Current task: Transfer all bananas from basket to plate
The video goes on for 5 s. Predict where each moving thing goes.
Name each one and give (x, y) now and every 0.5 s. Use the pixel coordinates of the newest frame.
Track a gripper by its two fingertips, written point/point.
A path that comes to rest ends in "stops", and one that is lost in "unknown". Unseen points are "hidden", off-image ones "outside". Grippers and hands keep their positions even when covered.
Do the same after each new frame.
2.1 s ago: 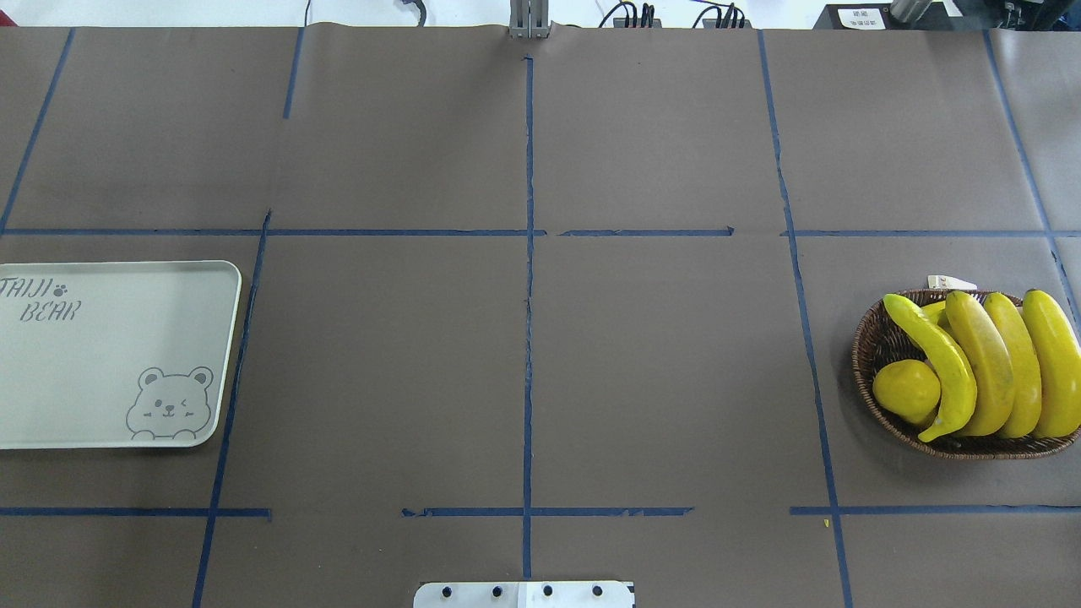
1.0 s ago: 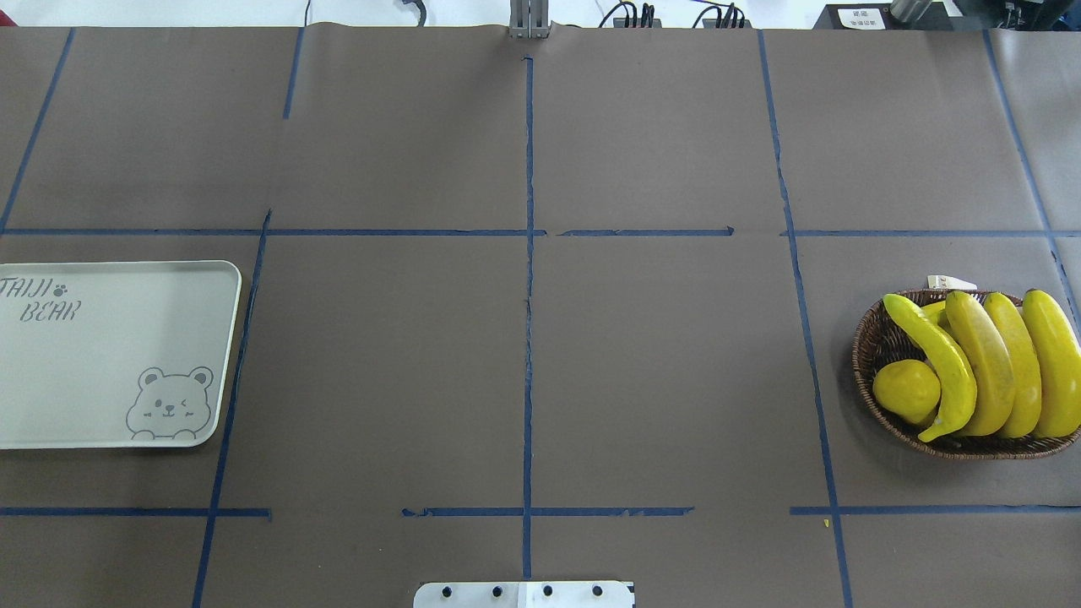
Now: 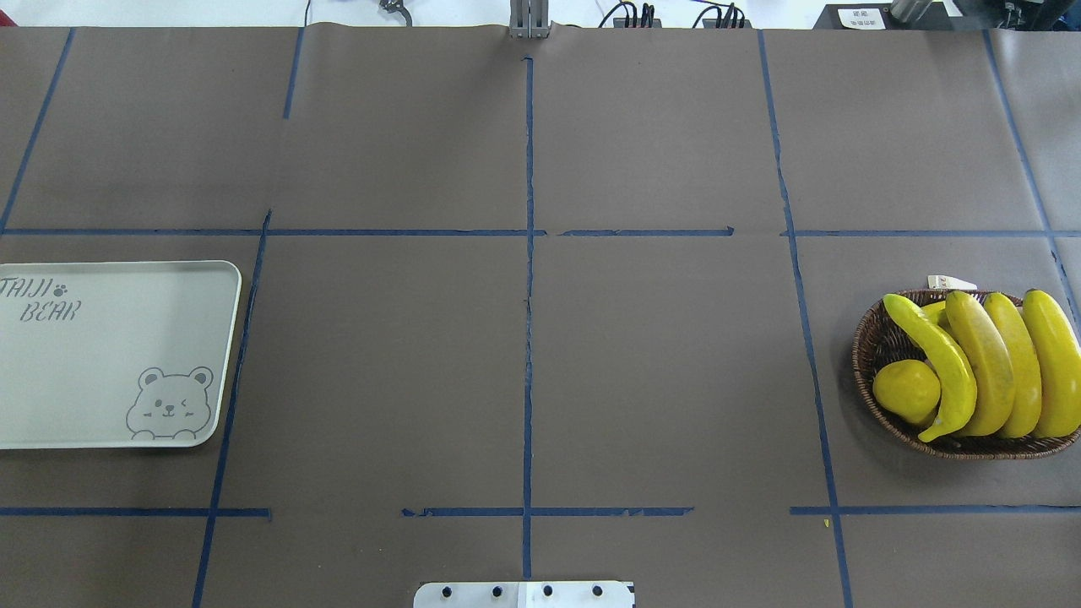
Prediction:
robot's right gripper: outside outside outside outside outside outside outside (1060, 373)/outside (1059, 383)/outside (1053, 388)/outside (1047, 387)/outside

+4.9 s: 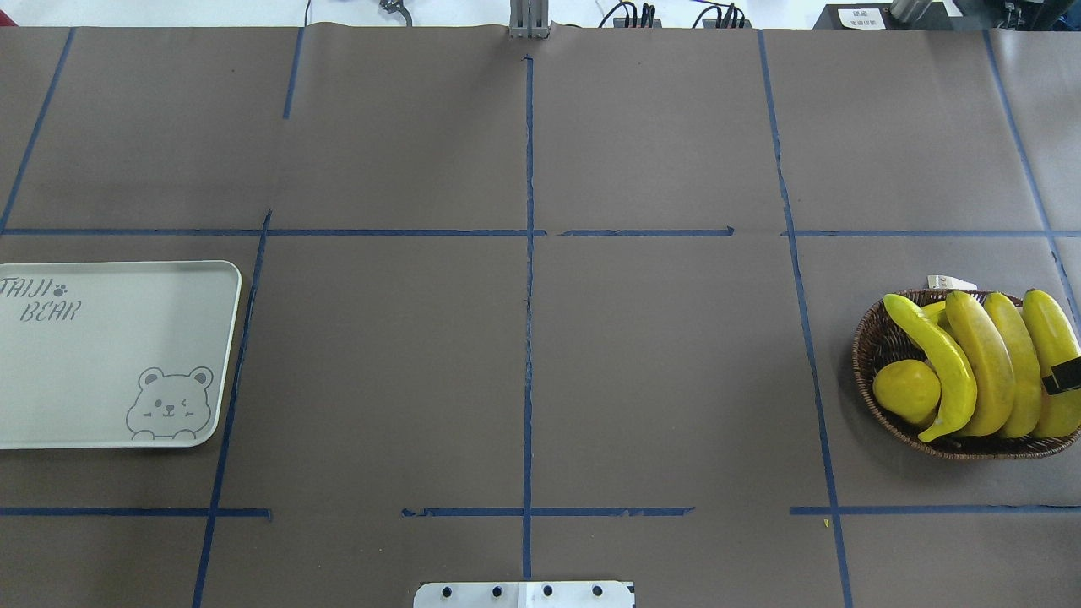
yellow banana: (1056, 361) (1056, 361) (1059, 361) (1062, 361) hidden hidden hidden hidden (918, 171) (762, 198) (658, 232)
robot's left gripper: outside outside outside outside outside outside outside outside outside (126, 185)/(177, 166) (343, 203)/(389, 166)
robot's right gripper: (1048, 387)/outside (1047, 388)/outside (1050, 390)/outside (1056, 390)/outside (1061, 390)/outside outside outside outside (905, 190)/(933, 189) (742, 225)/(770, 228) (645, 256)/(673, 259)

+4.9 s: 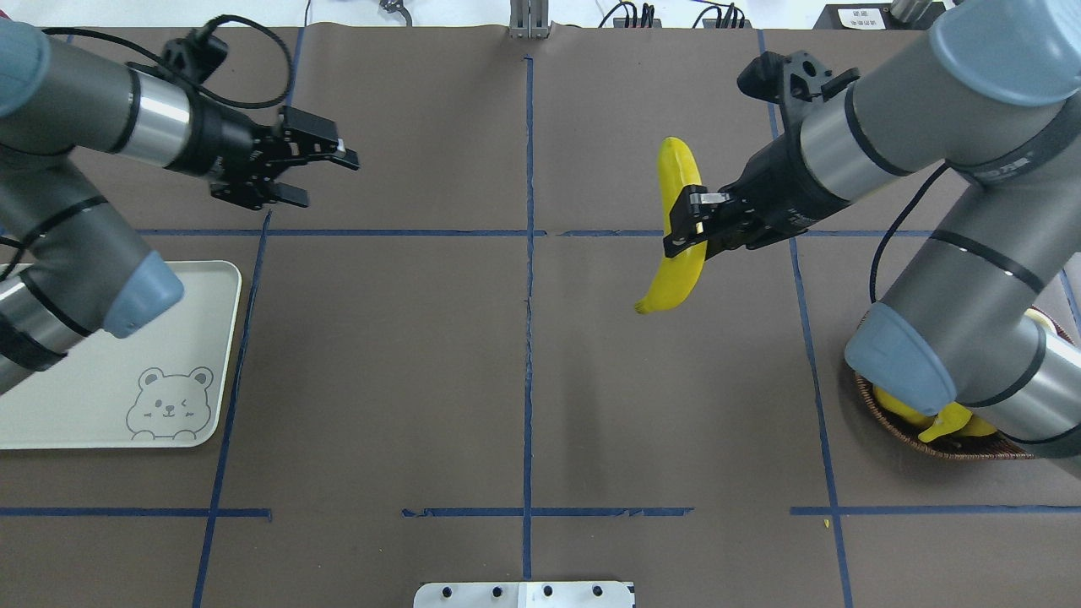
yellow banana: (679, 226) (584, 250) (550, 266) (528, 278) (526, 284) (523, 289) (470, 283) (338, 260) (175, 284) (13, 323) (11, 331)
robot's left gripper: (301, 197)/(349, 163) (441, 221)/(488, 173) (495, 256)/(545, 210) (510, 263)/(560, 218) (529, 266)/(556, 243) (528, 269)/(552, 251) (483, 268)/(504, 252) (358, 250)/(380, 238) (134, 256)/(159, 250) (19, 314)/(47, 308) outside/(25, 325)
robot's right gripper: (668, 249)/(696, 252) (571, 277)/(600, 278) (530, 292)/(559, 291) (513, 299)/(543, 297) (512, 299)/(542, 298) (491, 293)/(564, 295) (507, 281)/(583, 287) (598, 265)/(670, 275) (664, 253)/(733, 267) (693, 248)/(760, 264) (705, 252)/(772, 268)

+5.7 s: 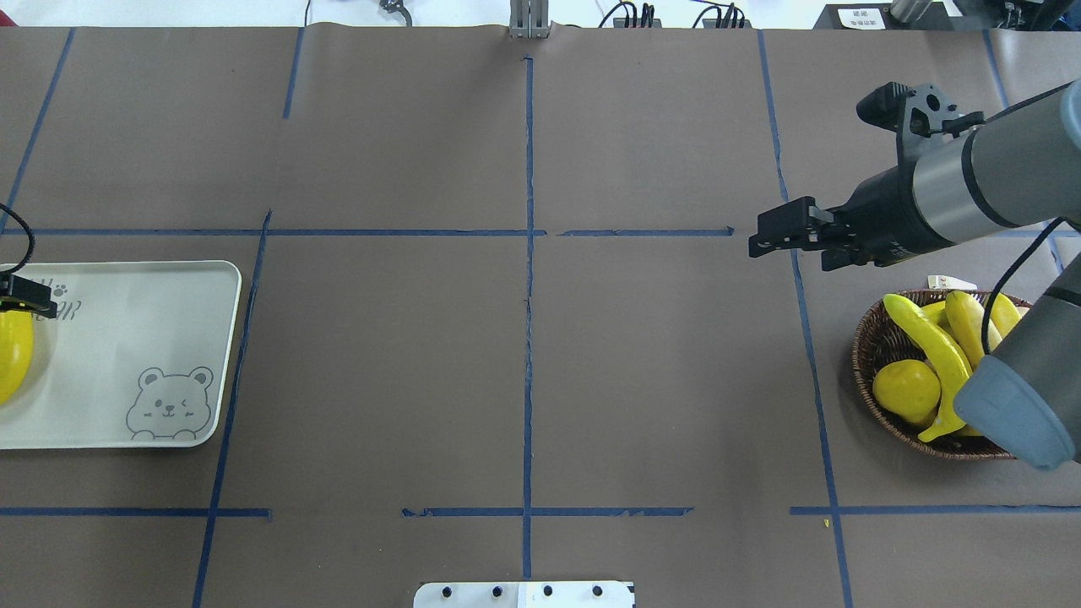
robot's left gripper: outside/(47, 311) outside/(65, 294) (5, 292)/(71, 288) (11, 287)/(77, 283) stops
robot's right gripper: (751, 250)/(817, 262) (879, 290)/(945, 284) (950, 329)/(1018, 321) (990, 362)/(1055, 352) (980, 358)/(1030, 350) (976, 356)/(1018, 350) (970, 357)/(1008, 351) (967, 363)/(1005, 356) (964, 367)/(1001, 360) (965, 369)/(992, 364) (964, 373)/(989, 368)

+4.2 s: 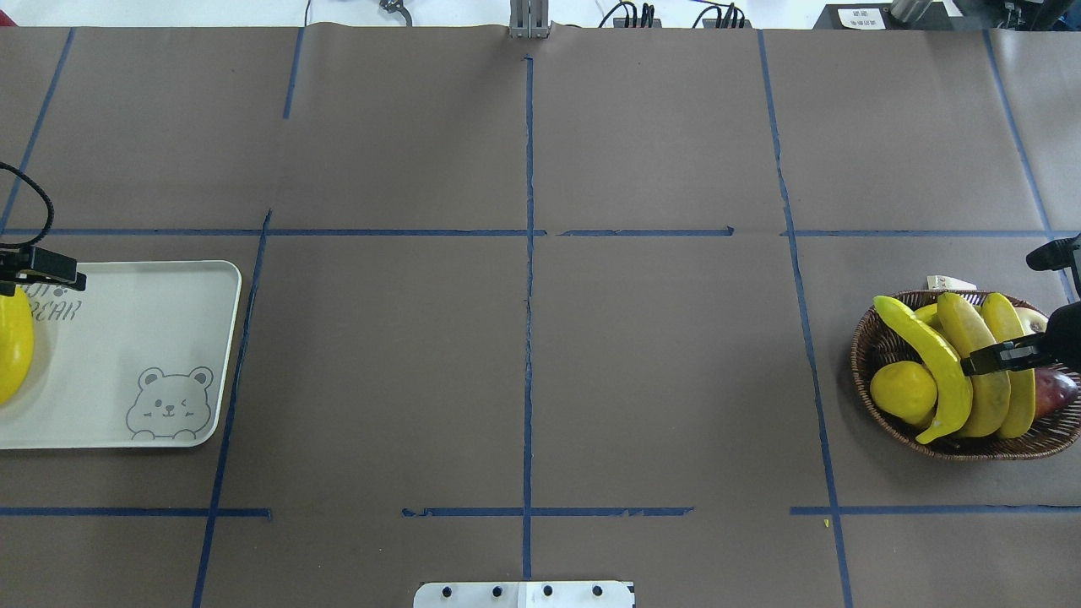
yellow banana: (980, 363) (977, 366) (984, 363) (1001, 348) (987, 323) (834, 285) (689, 300) (618, 316) (560, 332) (535, 339) (533, 341)
robot's left gripper: (12, 287)/(79, 283) (12, 287)/(79, 283) (13, 287)/(79, 283) (14, 286)/(80, 282) (16, 285)/(82, 280) (93, 244)/(154, 232) (268, 212)/(321, 180) (383, 221)/(432, 179) (455, 264)/(509, 225) (490, 300)/(545, 265) (505, 315)/(560, 282)
robot's right gripper: (964, 368)/(998, 362) (966, 369)/(991, 364) (971, 370)/(995, 365) (998, 349)/(1021, 346) (987, 320)/(1008, 318) (830, 277)/(853, 278) (680, 292)/(706, 294) (573, 326)/(600, 327) (531, 337)/(559, 338) stops

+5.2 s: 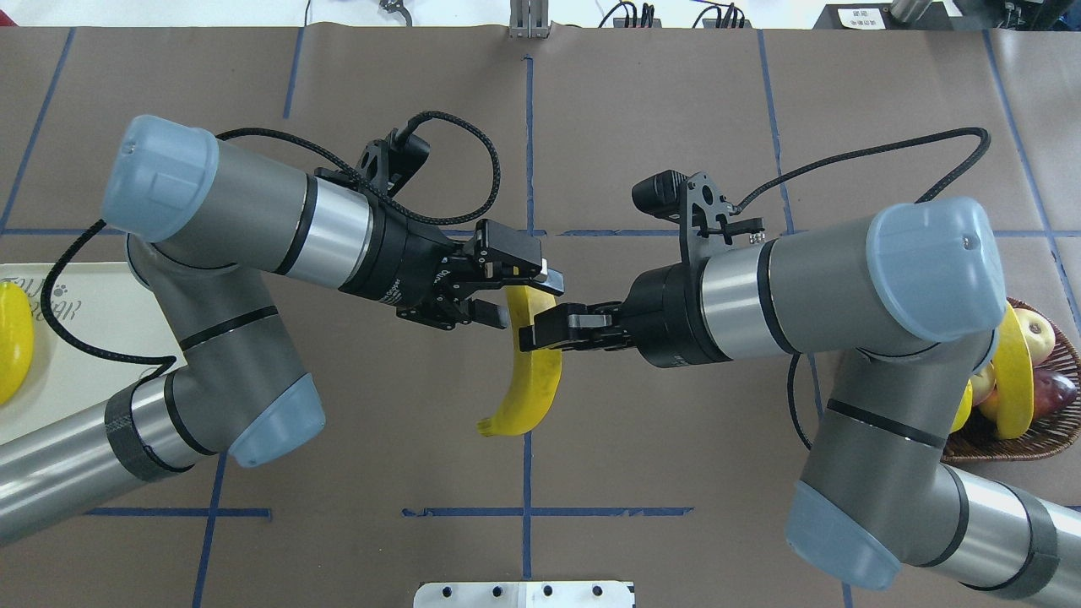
yellow banana: (532, 341) (530, 341) (521, 338) (410, 310) (248, 303) (122, 340) (87, 349) (53, 357) stops
robot's left gripper: (508, 318)/(562, 287) (530, 315)/(550, 304) (522, 314)/(541, 303) (423, 278)/(440, 265) (225, 273)/(242, 263) (108, 321)/(127, 311) (41, 339)/(61, 332) (31, 340)/(53, 332) (7, 341)/(68, 320) (23, 324)/(82, 300) (54, 298)/(115, 273)
robot's right gripper: (522, 340)/(550, 341) (512, 340)/(556, 342) (504, 338)/(571, 342) (516, 318)/(582, 331) (553, 307)/(616, 323) (611, 302)/(671, 320) (632, 295)/(691, 314) (637, 291)/(696, 311) (681, 277)/(738, 299) (788, 312)/(846, 334) (882, 347)/(936, 368)

